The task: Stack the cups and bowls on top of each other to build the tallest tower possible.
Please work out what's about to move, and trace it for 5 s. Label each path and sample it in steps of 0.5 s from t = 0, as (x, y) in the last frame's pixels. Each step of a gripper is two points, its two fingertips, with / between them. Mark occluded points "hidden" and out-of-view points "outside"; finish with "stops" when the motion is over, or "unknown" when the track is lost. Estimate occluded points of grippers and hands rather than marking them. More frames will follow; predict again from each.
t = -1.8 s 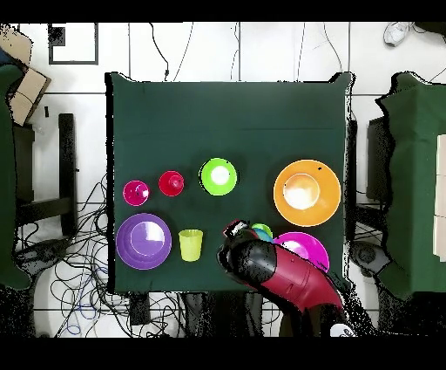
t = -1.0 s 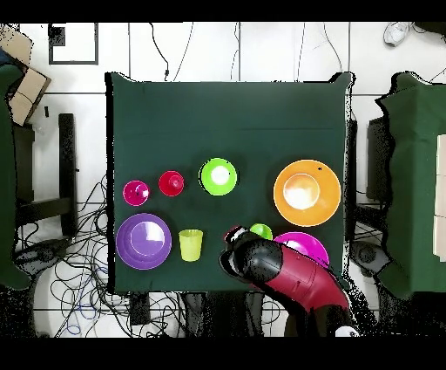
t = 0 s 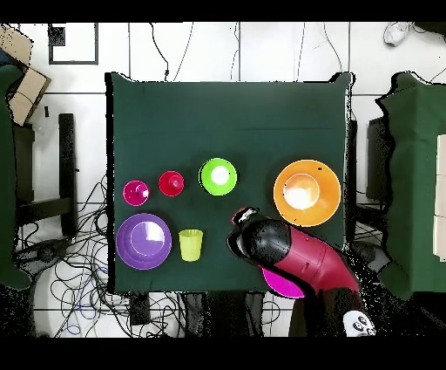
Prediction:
small blue bowl: hidden hidden hidden hidden hidden hidden (252, 218) (252, 215) (250, 211) (248, 207) (246, 204)
gripper: (255, 223)/(255, 223) (253, 218)/(253, 218) (251, 215)/(251, 215) (250, 211)/(250, 211) (249, 204)/(249, 204) (248, 201)/(248, 201) (245, 202)/(245, 202) (243, 199)/(243, 199) (244, 195)/(244, 195) (241, 191)/(241, 191) (239, 187)/(239, 187)

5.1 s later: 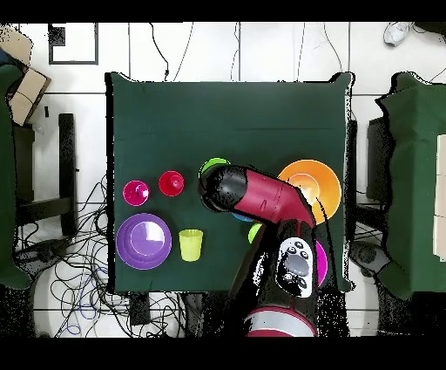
small blue bowl: (246, 204) (244, 202) (243, 200) (242, 193) (239, 190) (237, 188) (235, 188) (235, 188) (233, 188) (231, 188) (229, 187)
gripper: (238, 187)/(238, 187) (237, 185)/(237, 185) (237, 182)/(237, 182) (236, 174)/(236, 174) (233, 172)/(233, 172) (231, 169)/(231, 169) (229, 170)/(229, 170) (230, 171)/(230, 171) (228, 170)/(228, 170) stops

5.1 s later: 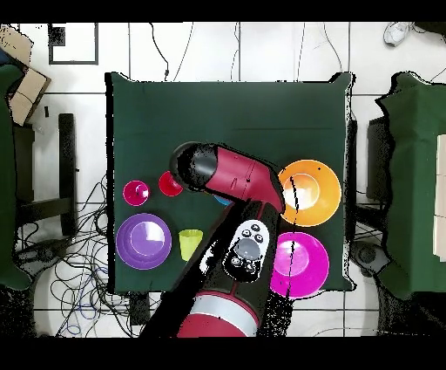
small blue bowl: (229, 187) (226, 186) (224, 185) (227, 185) (234, 184) (236, 183) (237, 183) (237, 183) (236, 184) (235, 184) (232, 183)
gripper: (224, 169)/(224, 169) (221, 168)/(221, 168) (219, 167)/(219, 167) (220, 167)/(220, 167) (229, 164)/(229, 164) (233, 163)/(233, 163) (234, 163)/(234, 163) (234, 163)/(234, 163) (234, 163)/(234, 163) (232, 163)/(232, 163) (229, 162)/(229, 162)

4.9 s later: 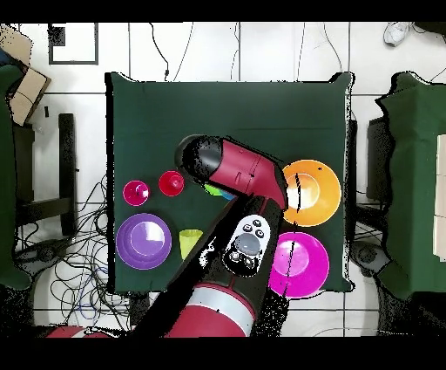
small blue bowl: (233, 183) (229, 182) (228, 182) (227, 182) (227, 182) (225, 182) (222, 182) (220, 182) stops
gripper: (230, 162)/(230, 162) (225, 161)/(225, 161) (225, 161)/(225, 161) (225, 161)/(225, 161) (224, 161)/(224, 161) (224, 161)/(224, 161) (221, 161)/(221, 161) stops

